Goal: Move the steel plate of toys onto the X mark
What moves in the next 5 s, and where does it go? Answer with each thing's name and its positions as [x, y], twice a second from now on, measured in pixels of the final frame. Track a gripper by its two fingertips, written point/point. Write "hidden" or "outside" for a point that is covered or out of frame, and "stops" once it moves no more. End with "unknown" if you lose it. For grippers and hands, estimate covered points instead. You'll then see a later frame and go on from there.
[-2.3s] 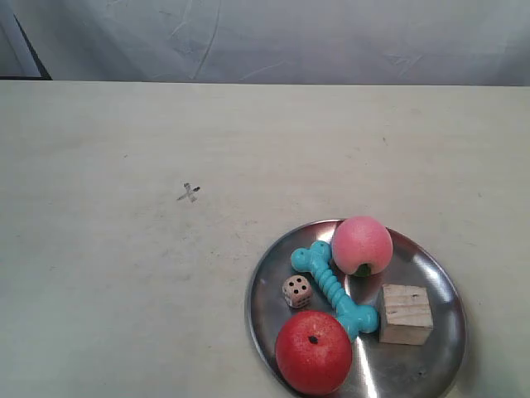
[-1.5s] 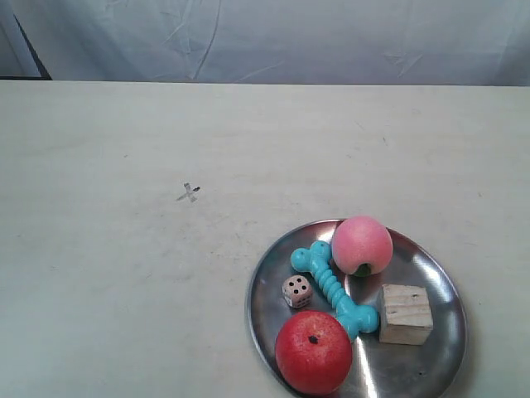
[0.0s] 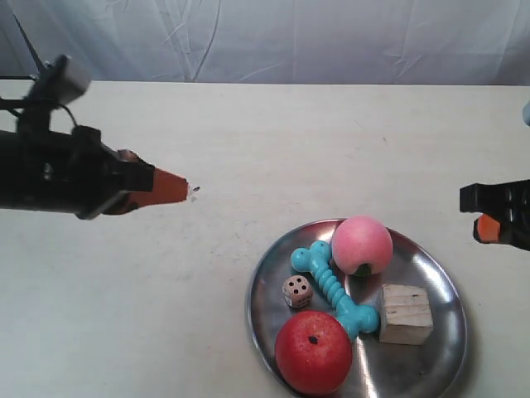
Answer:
round steel plate: [357, 311] [357, 311] [357, 311] [357, 311] [358, 310] [356, 303] [341, 271] [300, 238] [222, 210] [176, 201] [176, 205]
red toy apple: [313, 352] [313, 352] [313, 352] [313, 352] [315, 352] [314, 345] [296, 305] [255, 268] [179, 238] [135, 226] [133, 229]
pink toy peach: [362, 246] [362, 246] [362, 246] [362, 246] [362, 246] [361, 238] [350, 207] [314, 179] [238, 159] [194, 153] [194, 155]
turquoise toy bone: [334, 289] [334, 289] [334, 289] [334, 289] [334, 289] [333, 281] [320, 246] [283, 214] [209, 189] [165, 181] [164, 186]
wooden cube: [406, 314] [406, 314] [406, 314] [406, 314] [406, 314] [404, 306] [386, 272] [342, 239] [262, 211] [215, 199] [213, 202]
small wooden die: [297, 291] [297, 291] [297, 291] [297, 291] [298, 291] [298, 283] [287, 247] [255, 220] [188, 205] [145, 197] [145, 201]
robot's left gripper: [187, 191]/[188, 191] [233, 287]/[247, 286] [236, 290]/[252, 290] [248, 280]/[264, 278] [258, 294]/[273, 291] [272, 294]/[276, 294] [262, 268]/[265, 268] [239, 223]/[242, 223] [147, 187]/[149, 186] [105, 181]/[109, 180] [104, 198]/[114, 195]
robot's right gripper: [478, 231]/[478, 231] [468, 271]/[499, 277] [459, 295]/[495, 303] [451, 317]/[485, 326] [444, 311]/[478, 322] [447, 320]/[457, 323] [430, 301]/[437, 304] [399, 255]/[404, 256] [300, 207]/[304, 208] [253, 207]/[257, 208] [250, 208]/[257, 210]

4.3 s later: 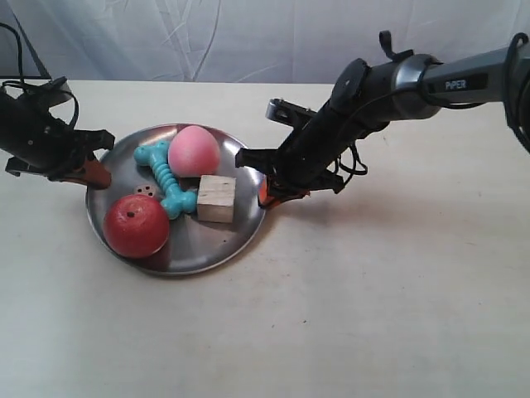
round steel plate: [176, 199] [176, 203] [176, 207] stops
turquoise toy bone: [166, 179] [165, 184] [164, 188] [163, 193] stops
wooden cube: [216, 198] [214, 201] [212, 204] stops
small wooden die: [145, 196] [145, 200] [145, 203] stops
robot's left gripper: [110, 184]/[113, 183] [106, 197]/[112, 195] [103, 198]/[121, 193] [74, 190]/[91, 187] [45, 101]/[46, 101] outside outside outside outside outside outside
robot's right gripper: [259, 203]/[263, 204] [252, 207]/[255, 208] [238, 207]/[261, 211] [255, 203]/[279, 205] [284, 134]/[284, 134] [381, 80]/[381, 80] [526, 73]/[527, 73] outside [490, 169]/[490, 169] [514, 162]/[514, 162] outside

